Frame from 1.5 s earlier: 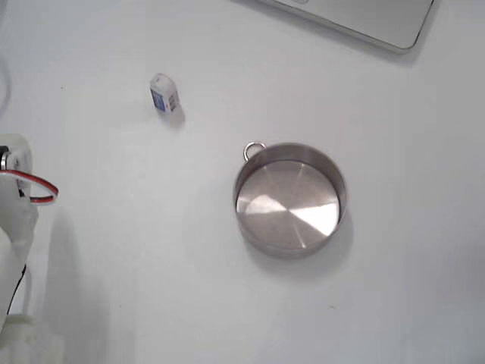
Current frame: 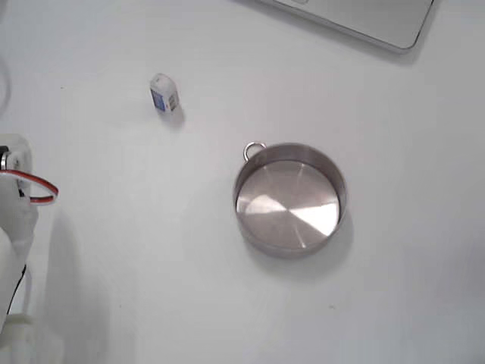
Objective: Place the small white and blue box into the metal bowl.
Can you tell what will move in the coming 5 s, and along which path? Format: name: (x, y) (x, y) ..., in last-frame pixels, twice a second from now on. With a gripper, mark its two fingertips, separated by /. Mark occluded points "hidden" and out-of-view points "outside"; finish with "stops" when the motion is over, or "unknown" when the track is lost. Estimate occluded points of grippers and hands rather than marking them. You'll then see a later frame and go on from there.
white robot gripper: outside outside outside outside (62, 92)/(69, 94) (120, 39)/(126, 38) (130, 65)/(138, 66) (141, 91)/(150, 94) (144, 98)/(187, 103) (138, 84)/(192, 93) (144, 77)/(198, 86)

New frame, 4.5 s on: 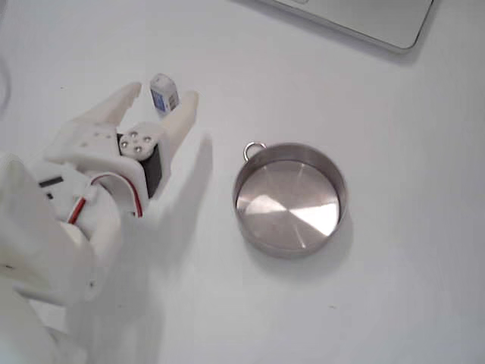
small white and blue box: (164, 93) (164, 93) (164, 93) (172, 88) (180, 82) (246, 123) (280, 170) (280, 202) stops
white robot gripper: (138, 84)/(192, 93) (144, 77)/(198, 86) (149, 78)/(201, 86) (160, 75)/(201, 82) (170, 71)/(201, 77) (237, 112)/(268, 124) (282, 151)/(307, 169) (287, 152)/(311, 171) (139, 32)/(145, 32) outside outside

